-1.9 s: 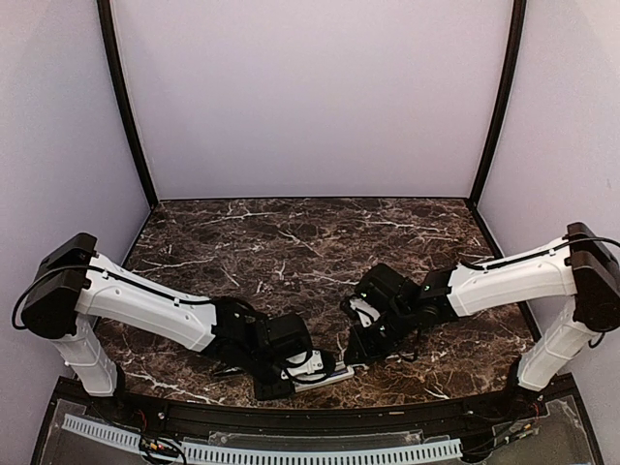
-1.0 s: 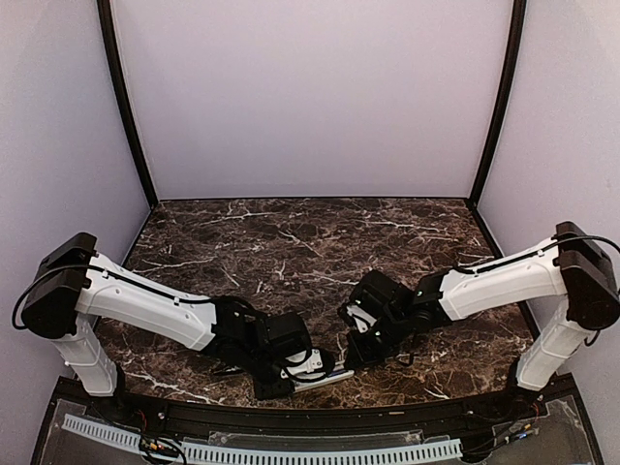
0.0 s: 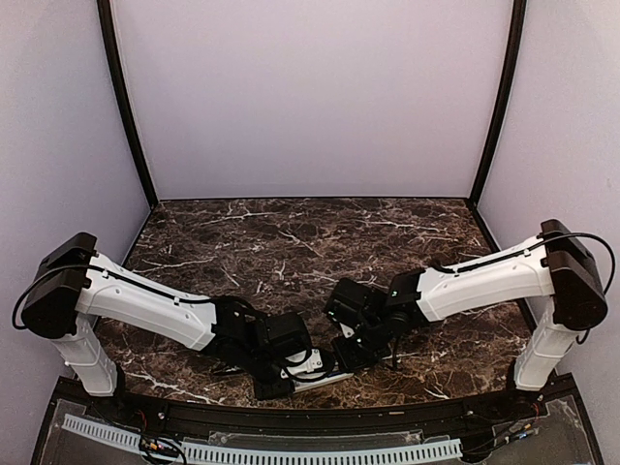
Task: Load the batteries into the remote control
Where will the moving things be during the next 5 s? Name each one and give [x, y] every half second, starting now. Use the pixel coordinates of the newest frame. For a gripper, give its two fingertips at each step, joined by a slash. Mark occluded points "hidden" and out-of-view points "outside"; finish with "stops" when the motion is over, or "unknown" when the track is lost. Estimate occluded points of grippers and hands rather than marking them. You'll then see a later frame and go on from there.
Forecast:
robot's left gripper: [285, 381]/[288, 397] [285, 381]/[288, 397] [285, 381]/[288, 397] [285, 381]/[288, 397] [285, 381]/[288, 397] [285, 381]/[288, 397] [286, 381]/[288, 397] [286, 381]/[288, 397] [284, 378]/[288, 402] [291, 360]/[298, 394] [282, 346]/[292, 380]
robot's right gripper: [341, 368]/[346, 367] [345, 357]/[353, 354] [336, 360]/[336, 359] [335, 367]/[335, 367] [332, 367]/[332, 367] [330, 369]/[330, 369] [330, 367]/[331, 367] [338, 351]/[338, 351] [339, 365]/[339, 365] [339, 353]/[339, 353] [341, 365]/[341, 365]

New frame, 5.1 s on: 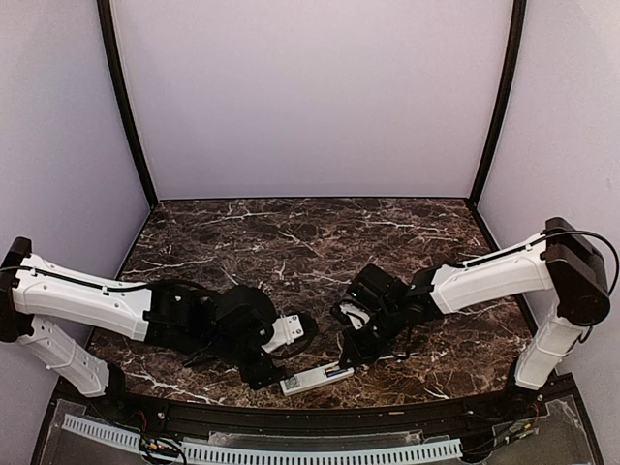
white battery cover: hidden hidden hidden hidden hidden hidden [416, 294] [416, 294] [416, 294] [406, 300] [392, 311]
robot's left gripper: [280, 341]/[291, 376] [259, 311]/[280, 350] [254, 303]/[279, 341] [253, 302]/[279, 340] [252, 302]/[279, 339] [244, 306]/[275, 339] [236, 310]/[268, 341] [266, 293]/[296, 329] [271, 289]/[297, 327] stops
robot's right gripper: [341, 365]/[341, 365] [329, 357]/[329, 357] [328, 368]/[328, 368] [329, 359]/[329, 359] [335, 365]/[335, 365] [355, 296]/[373, 291] [397, 292]/[413, 284] [406, 297]/[416, 292] [405, 300]/[411, 297] [401, 303]/[401, 303] [377, 316]/[377, 316]

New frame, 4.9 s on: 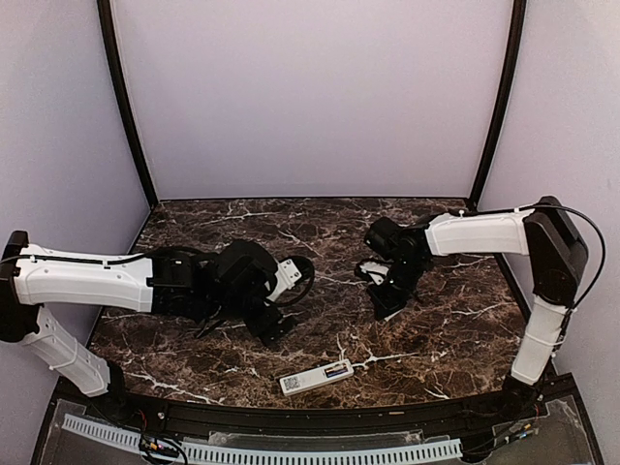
white battery cover: [392, 311] [392, 311] hidden hidden hidden [392, 311] [392, 311] hidden [371, 339] stops
robot's left gripper: [270, 285]/[295, 323] [265, 285]/[291, 323] [264, 287]/[289, 325] [263, 287]/[288, 325] [263, 286]/[288, 325] [264, 286]/[289, 324] [262, 286]/[287, 324] [262, 286]/[287, 324] [270, 295]/[293, 333] [338, 304]/[358, 333] [361, 331]/[365, 337]
robot's right gripper: [378, 317]/[378, 317] [378, 318]/[388, 312] [384, 320]/[389, 315] [387, 315]/[387, 315] [382, 313]/[382, 313] [375, 311]/[383, 305] [380, 314]/[384, 312] [372, 330]/[372, 330] [358, 335]/[367, 331] [376, 316]/[385, 315] [374, 324]/[380, 323]

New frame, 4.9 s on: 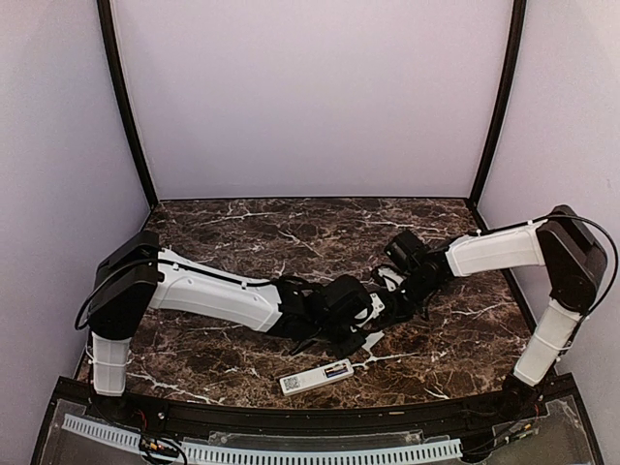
white battery cover: [371, 339] hidden hidden hidden [409, 342] [393, 342] [373, 342] [373, 342] [370, 334] [369, 330] [369, 329]
robot's left gripper: [356, 331]/[362, 339] [365, 341]/[366, 343] [364, 345]/[365, 346] [360, 349]/[361, 351] [361, 349]/[363, 351] [357, 348]/[360, 354] [346, 342]/[349, 346] [374, 326]/[377, 330] [361, 320]/[363, 322] [362, 320]/[362, 320] [358, 320]/[358, 320]
robot's right gripper: [375, 323]/[381, 323] [375, 324]/[380, 323] [379, 324]/[385, 324] [381, 322]/[389, 322] [394, 316]/[402, 316] [392, 341]/[397, 341] [370, 337]/[374, 337] [395, 317]/[401, 318] [398, 330]/[404, 330] [398, 331]/[404, 331] [393, 337]/[398, 337]

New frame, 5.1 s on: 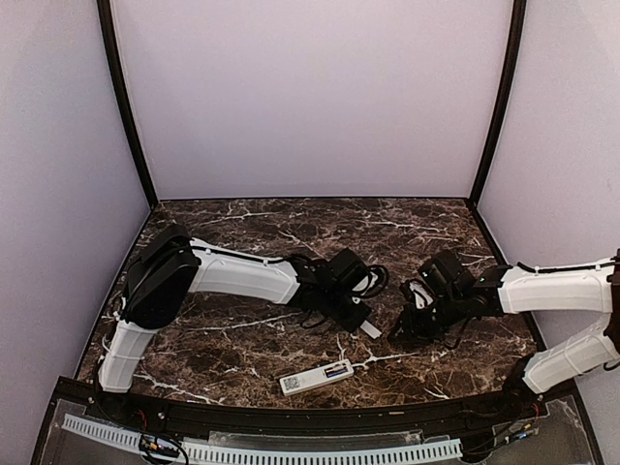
white battery cover: [369, 328] [369, 328] [368, 328] [368, 327] [367, 326] [364, 325] [363, 306] [367, 308] hidden hidden [368, 259]
robot's left gripper: [357, 320]/[357, 320] [357, 320]/[357, 320] [357, 320]/[357, 320] [357, 320]/[357, 320] [351, 319]/[353, 320] [320, 299]/[332, 317] [341, 296]/[345, 336] [350, 289]/[355, 316] [357, 299]/[359, 315] [360, 301]/[362, 312] [371, 264]/[375, 276]
robot's right gripper: [389, 339]/[396, 340] [381, 342]/[390, 346] [373, 333]/[380, 339] [372, 330]/[375, 333] [373, 326]/[373, 326] [370, 326]/[371, 326] [373, 302]/[373, 302] [374, 307]/[374, 307] [371, 306]/[371, 306] [368, 283]/[376, 282] [415, 240]/[408, 205]

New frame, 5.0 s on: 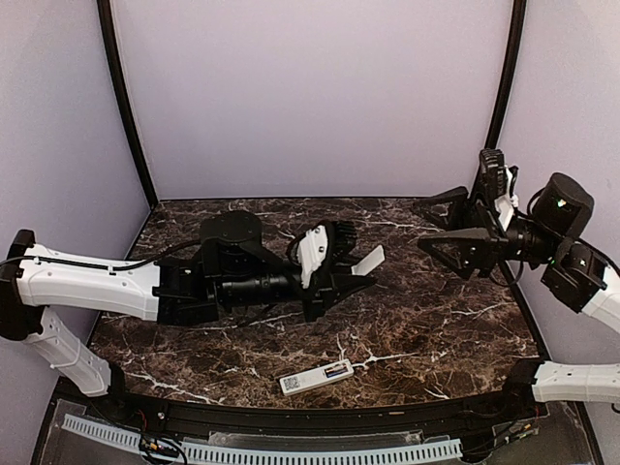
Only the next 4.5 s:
white battery cover: [368, 261] [368, 238] [370, 240] [370, 243] [378, 256] [383, 269] [385, 280] [385, 285] [377, 296] [354, 302]
robot's left gripper: [371, 267]/[374, 279] [375, 244]/[380, 258] [378, 248]/[383, 261] [378, 247]/[383, 260] [337, 282]/[351, 326] [295, 362]/[302, 396] [302, 366]/[305, 383] [294, 357]/[292, 383] [287, 341]/[288, 379] [290, 285]/[304, 298]
robot's right gripper: [416, 242]/[409, 209] [387, 247]/[377, 211] [370, 253]/[362, 228] [365, 244]/[361, 231] [369, 250]/[368, 239] [374, 272]/[375, 263] [375, 279]/[376, 270] [375, 283]/[376, 275] [369, 295]/[370, 287] [344, 304]/[346, 294]

